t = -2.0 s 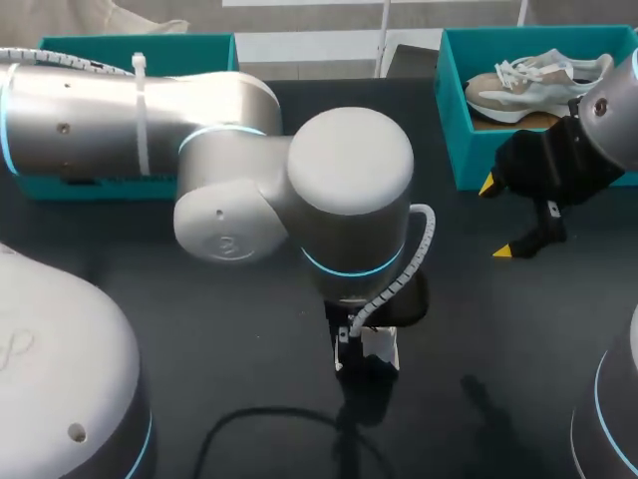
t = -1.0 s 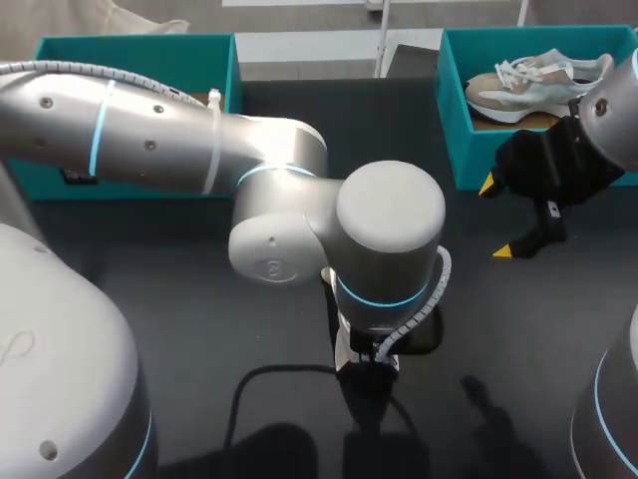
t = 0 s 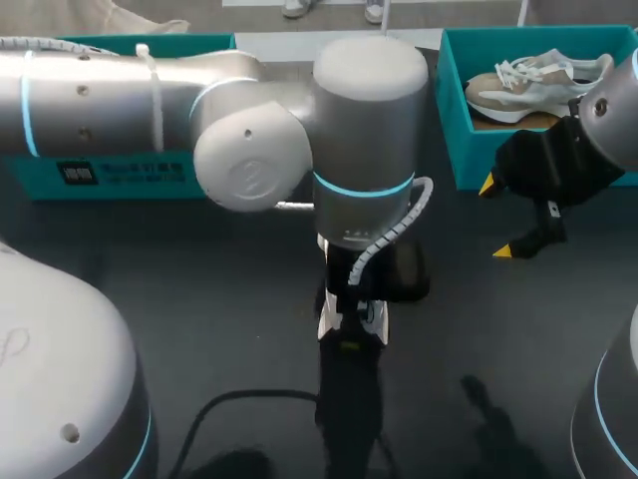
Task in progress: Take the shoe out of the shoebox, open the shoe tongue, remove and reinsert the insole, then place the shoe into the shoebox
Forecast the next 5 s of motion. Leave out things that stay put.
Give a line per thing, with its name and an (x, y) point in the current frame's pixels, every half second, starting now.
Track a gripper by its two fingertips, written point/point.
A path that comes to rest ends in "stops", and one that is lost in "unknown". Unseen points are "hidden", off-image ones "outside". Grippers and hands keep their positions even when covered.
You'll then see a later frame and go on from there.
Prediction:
white sneaker with black logo: (352, 271) (324, 200) (300, 105) (320, 116) (265, 91) (209, 60) (159, 30) (161, 31) (114, 17) (67, 8) (49, 7)
robot's left gripper: (352, 340)/(351, 351) (310, 267)/(307, 277) (287, 176)/(283, 187) (303, 191)/(300, 203) (265, 174)/(262, 185) (182, 110)/(177, 118) (124, 75)/(118, 82) (124, 76)/(118, 82) (92, 57)/(86, 64) (39, 32)/(33, 37) (18, 22)/(13, 27)

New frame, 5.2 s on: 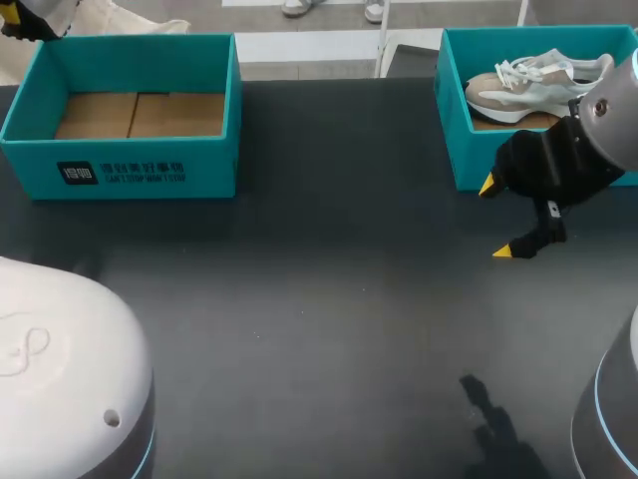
white sneaker with black logo: (50, 6) (78, 14) (77, 26) (76, 38) (90, 58) (106, 87) (111, 106) (113, 122) (115, 138) stops
robot's left gripper: (19, 20)/(13, 25) (33, 43)/(26, 48) outside outside (1, 47)/outside (24, 81)/(13, 79) (38, 112)/(27, 109) (46, 140)/(36, 138) (47, 154)/(37, 151) (73, 151)/(30, 141) (68, 123)/(20, 115)

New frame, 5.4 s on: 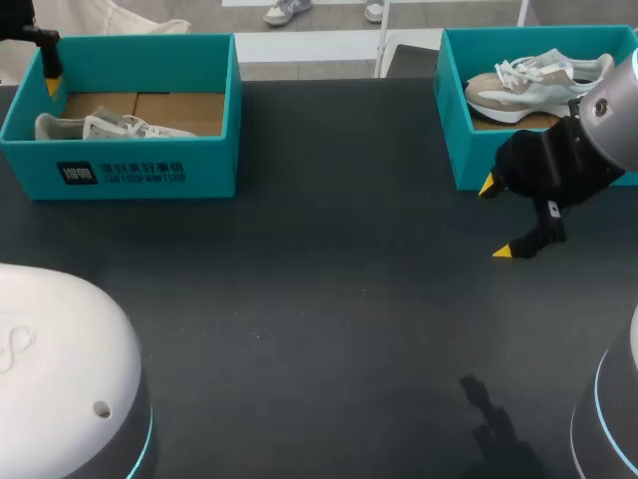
robot's left gripper: (49, 96)/outside (37, 75)/outside stops
robot's right gripper: (498, 257)/(486, 203) (504, 239)/(498, 187) (511, 154)/(529, 115) (499, 148)/(532, 115) (538, 97)/(585, 81) (550, 67)/(600, 67) (563, 62)/(614, 64) (586, 66)/(633, 65) (593, 71)/(617, 72) (599, 75)/(622, 74) (601, 91)/(616, 89)

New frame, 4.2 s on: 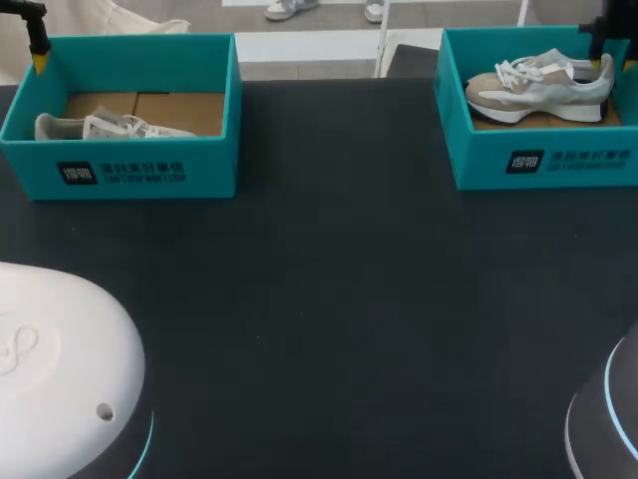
beige and white sneaker: (541, 88) (543, 85) (544, 82) (546, 56) (549, 14) (545, 5) (532, 20) (480, 67) (431, 113) (406, 148) (373, 186)
robot's right gripper: (597, 73)/(619, 73) (599, 82)/(622, 80) (608, 90)/(615, 89) (621, 55)/(628, 54) (632, 15)/outside outside (634, 6)/outside (581, 60)/(590, 58) (525, 108)/(533, 106) (523, 118)/(531, 115) (459, 196)/(468, 194)

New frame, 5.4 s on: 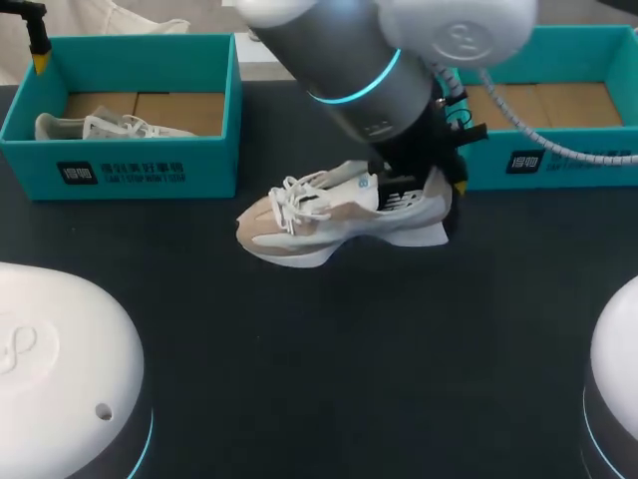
beige and white sneaker: (346, 215) (333, 246) (325, 268) (317, 290) stops
robot's right gripper: (450, 197)/(458, 194) (431, 229)/(439, 227) (417, 270)/(424, 269) (408, 287)/(415, 286) (398, 290)/(423, 286) (377, 263)/(431, 244) (381, 257)/(425, 218) (390, 268)/(418, 221) (423, 268)/(430, 219) (434, 265)/(437, 219) (448, 274)/(446, 225)

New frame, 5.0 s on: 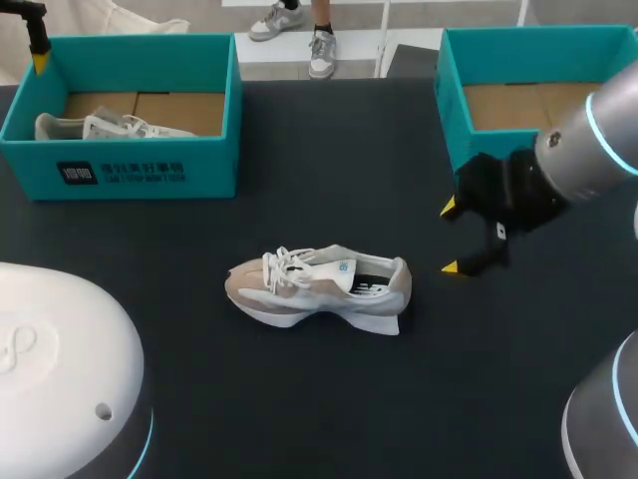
beige and white sneaker: (320, 288) (320, 288) (320, 288) (320, 288) (320, 288) (320, 288) (320, 288) (320, 288) (324, 289) (344, 293) (350, 294)
robot's right gripper: (448, 274)/(446, 225) (452, 284)/(451, 235) (448, 303)/(446, 255) (443, 320)/(441, 274) (440, 315)/(440, 269) (413, 319)/(414, 275) (391, 321)/(392, 278) (369, 325)/(372, 282) (367, 324)/(369, 284) (393, 326)/(391, 287) (397, 328)/(393, 288)

